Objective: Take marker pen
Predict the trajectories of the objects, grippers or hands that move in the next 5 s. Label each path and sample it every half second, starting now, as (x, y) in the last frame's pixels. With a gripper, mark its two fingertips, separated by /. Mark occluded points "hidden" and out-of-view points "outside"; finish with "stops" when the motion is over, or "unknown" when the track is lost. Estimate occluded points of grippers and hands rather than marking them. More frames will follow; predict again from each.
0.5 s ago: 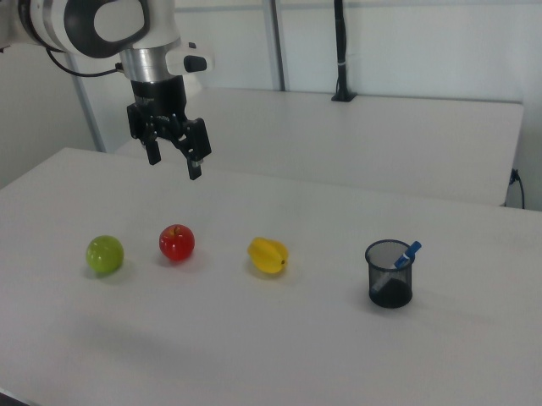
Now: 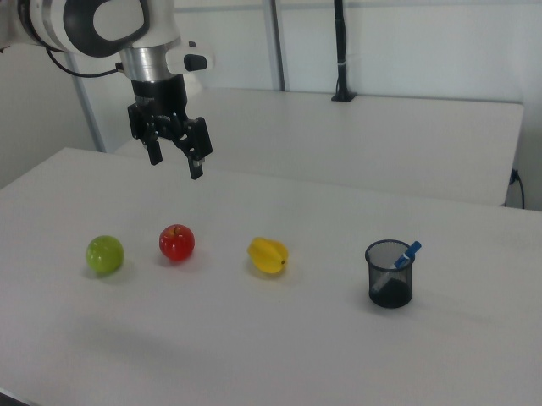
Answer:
gripper: (197, 176)/(160, 164) (201, 177)/(164, 164) (199, 176)/(162, 163) (200, 173)/(163, 161) (224, 164)/(188, 152) (275, 178)/(240, 165) (359, 197)/(326, 178) (422, 231)/(392, 206) (445, 250)/(420, 227) (431, 247)/(413, 230) (424, 245)/(416, 236)

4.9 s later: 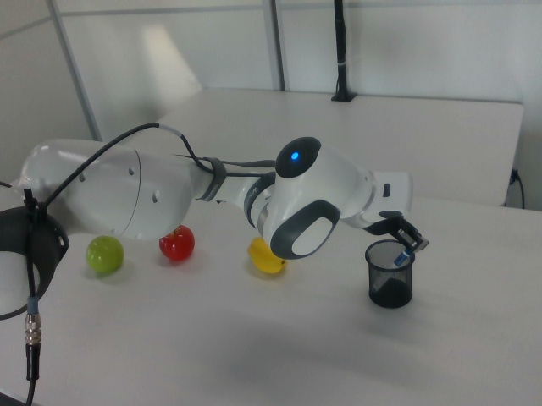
blue and white marker pen: (394, 268) (393, 246) (391, 223) (376, 205) (291, 208) (214, 214) (193, 245) (172, 275) (167, 294) (162, 313) (158, 319)
gripper: (425, 245)/(415, 235) (422, 245)/(417, 240) (425, 227)/(420, 222) (404, 159)/(397, 155) (315, 164)/(309, 160) (235, 191)/(229, 188) (210, 228)/(203, 226) (194, 253)/(187, 252) (176, 273)/(169, 271) (183, 292)/(176, 290) (196, 295)/(173, 287)

